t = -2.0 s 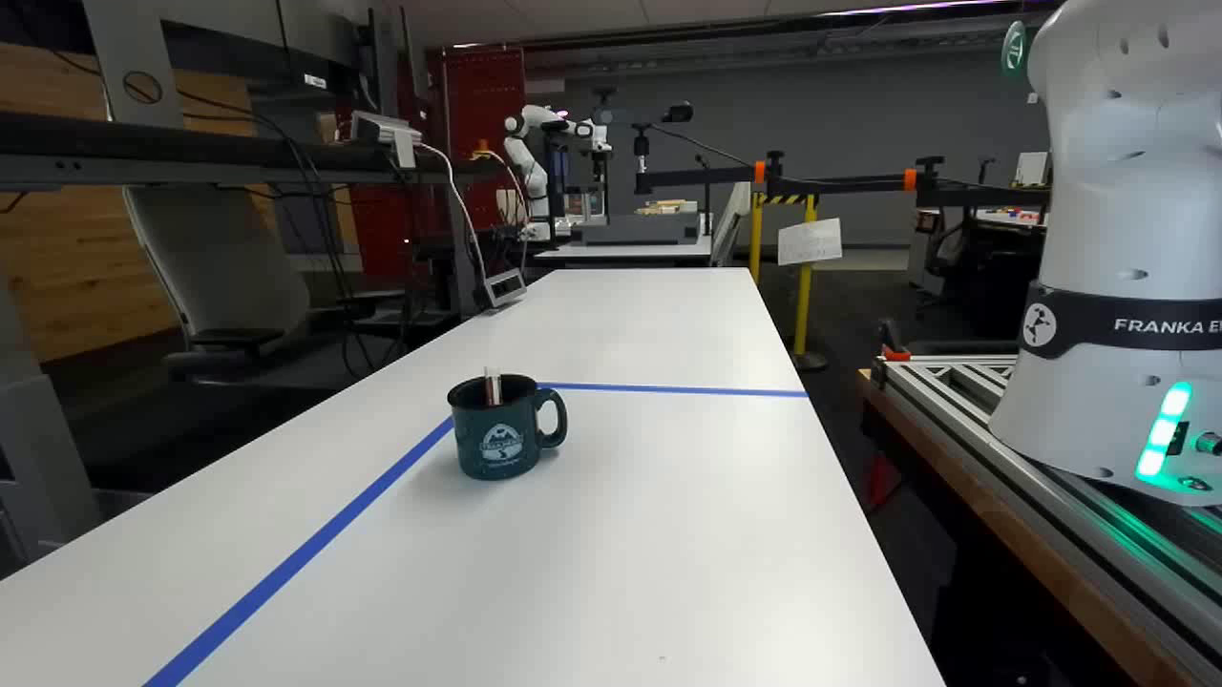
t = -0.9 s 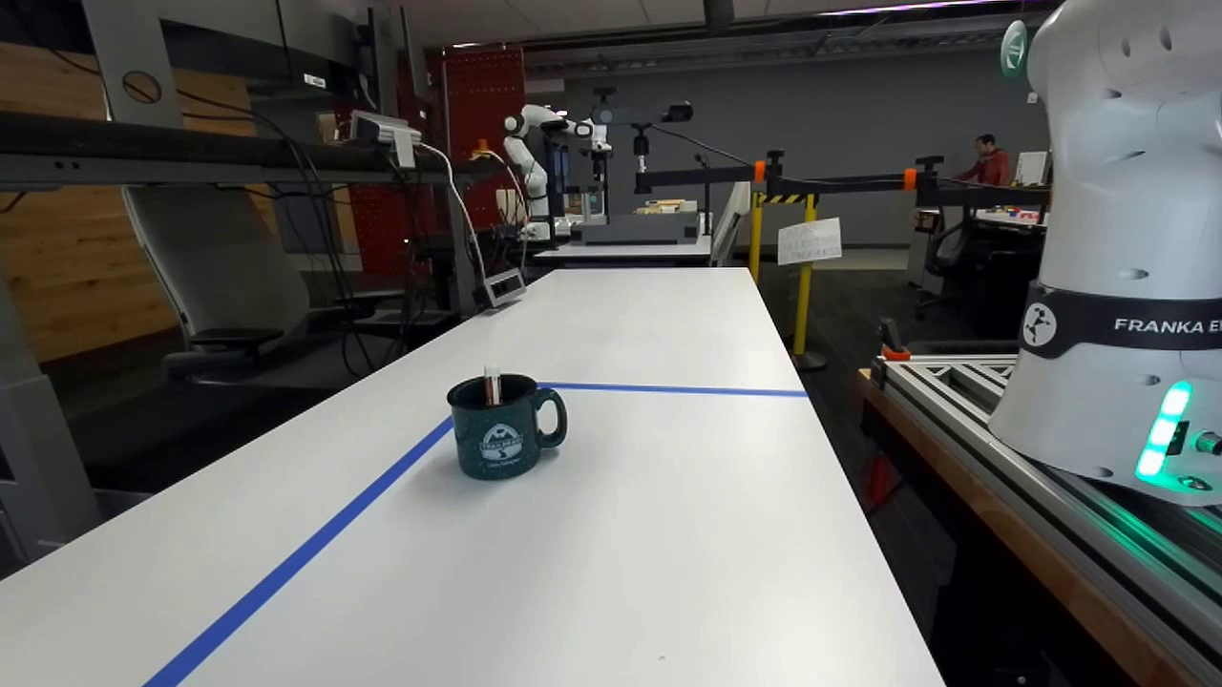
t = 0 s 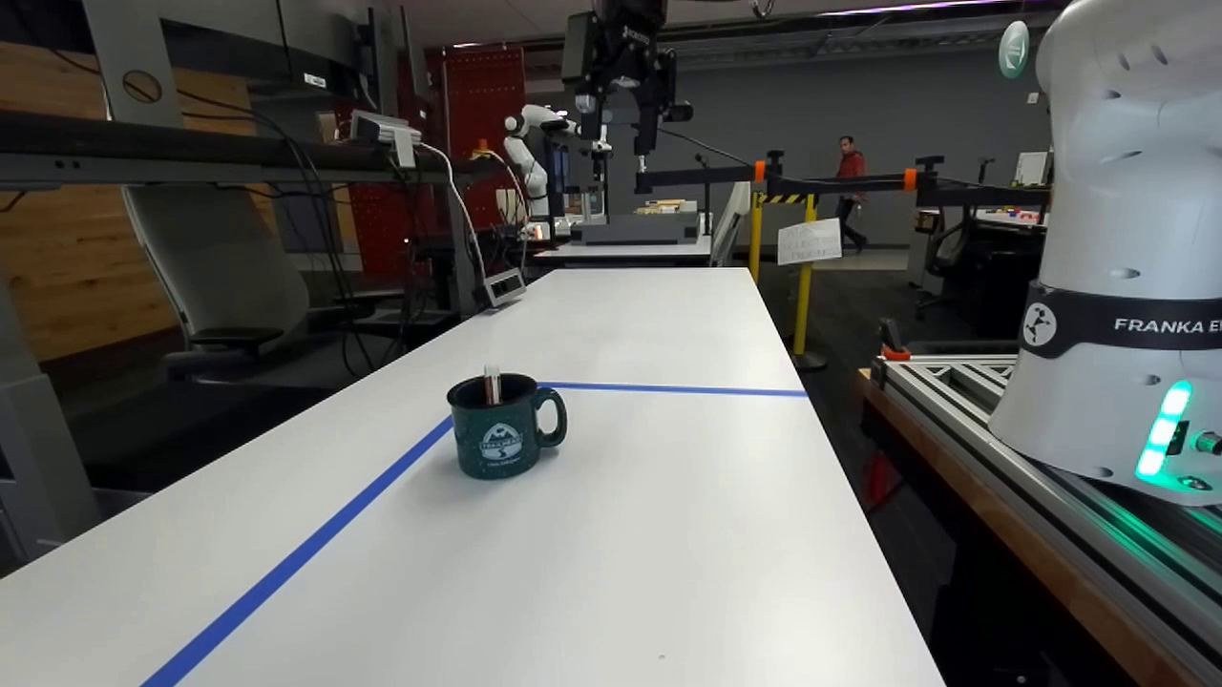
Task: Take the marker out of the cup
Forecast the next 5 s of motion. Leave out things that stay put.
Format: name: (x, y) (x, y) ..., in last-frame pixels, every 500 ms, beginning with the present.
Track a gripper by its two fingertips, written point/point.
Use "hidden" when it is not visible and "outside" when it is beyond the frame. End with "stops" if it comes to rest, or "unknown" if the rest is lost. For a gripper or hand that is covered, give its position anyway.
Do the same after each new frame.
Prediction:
gripper: (643, 150)/(593, 142) (617, 193)/(553, 183) (591, 208)/(520, 183) (561, 234)/(488, 205) (540, 263)/(466, 237) (547, 296)/(473, 277) (554, 311)/(480, 295) (560, 322)/(488, 309) (554, 336)/(485, 326) (542, 339)/(473, 332) (536, 346)/(466, 340)

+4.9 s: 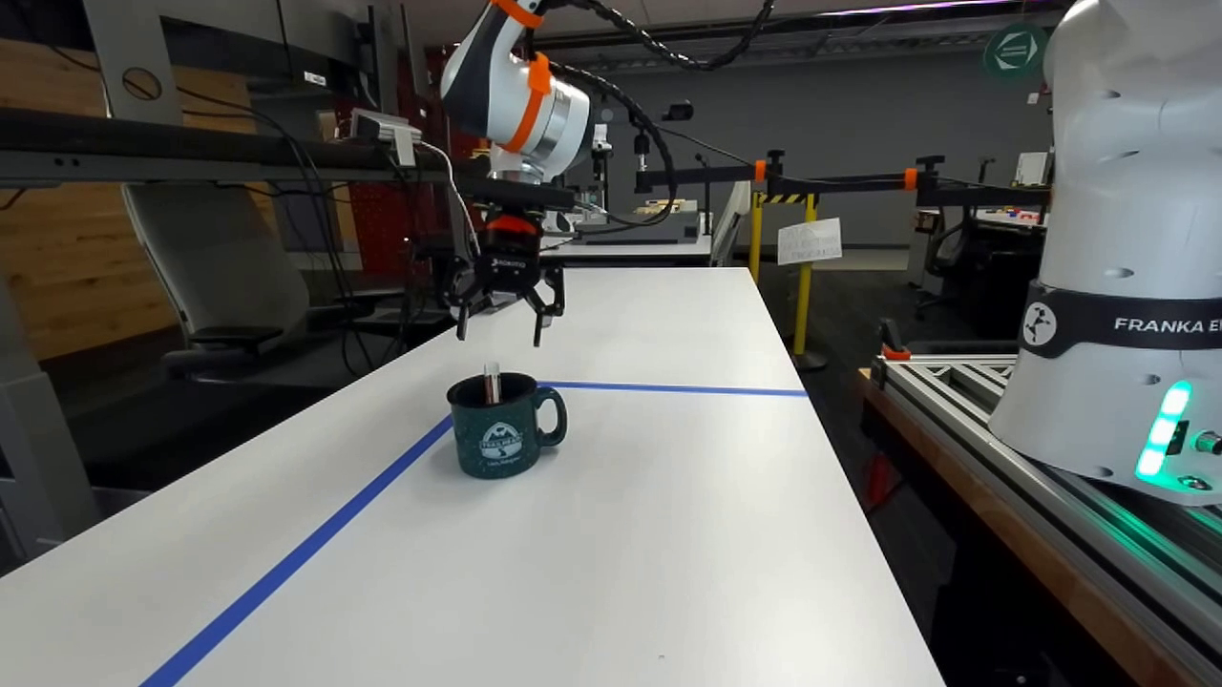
white marker with orange cap: (495, 418) (495, 418) (495, 418) (495, 418) (489, 410) (501, 342) (547, 311) (600, 345) (634, 395) (652, 427) (653, 431)
gripper: (537, 345)/(467, 340) (524, 354)/(466, 350) (511, 364)/(473, 362) (505, 370)/(486, 369) (500, 360)/(483, 359) (514, 300)/(496, 298) (562, 250)/(542, 247) (615, 294)/(595, 292) (644, 343)/(625, 341) (662, 379)/(645, 378) (665, 393)/(649, 393)

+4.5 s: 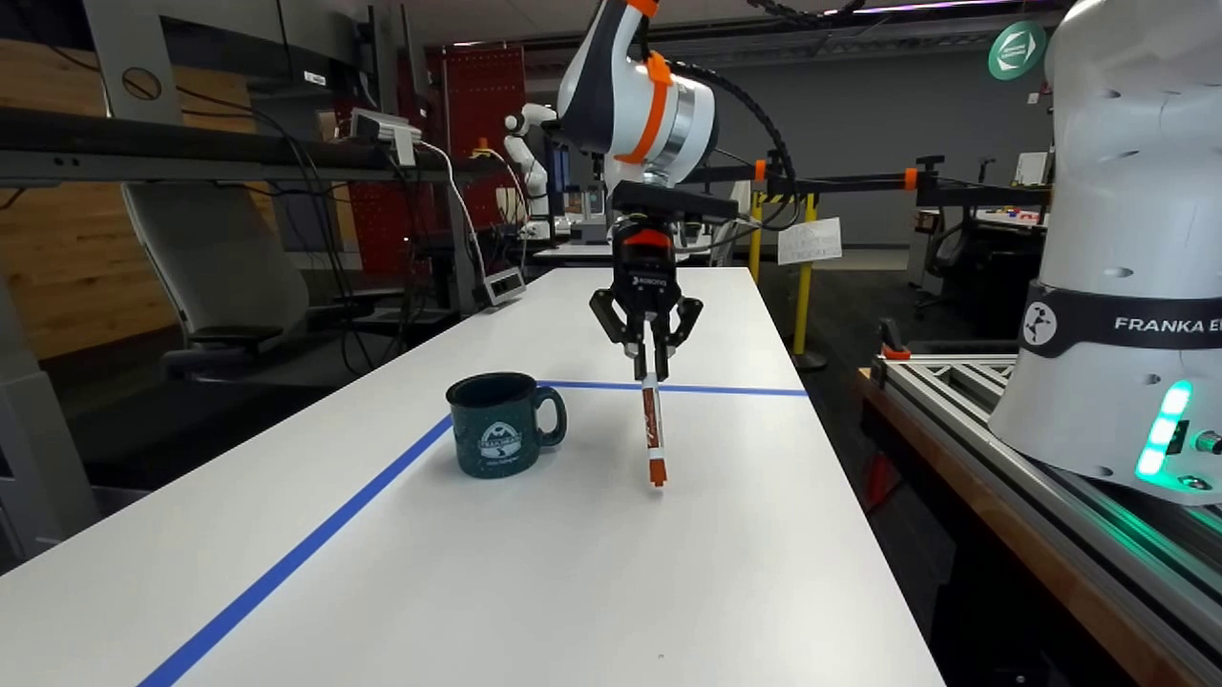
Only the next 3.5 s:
white marker with orange cap: (653, 429) (653, 431) (653, 433) (651, 436) (624, 449) (597, 459) (586, 463) (584, 464)
gripper: (662, 380)/(645, 379) (665, 393)/(649, 394) (656, 398)/(642, 400) (641, 406)/(626, 409) (644, 395)/(598, 408) (646, 340)/(602, 362) (628, 293)/(591, 315) (634, 288)/(595, 308)

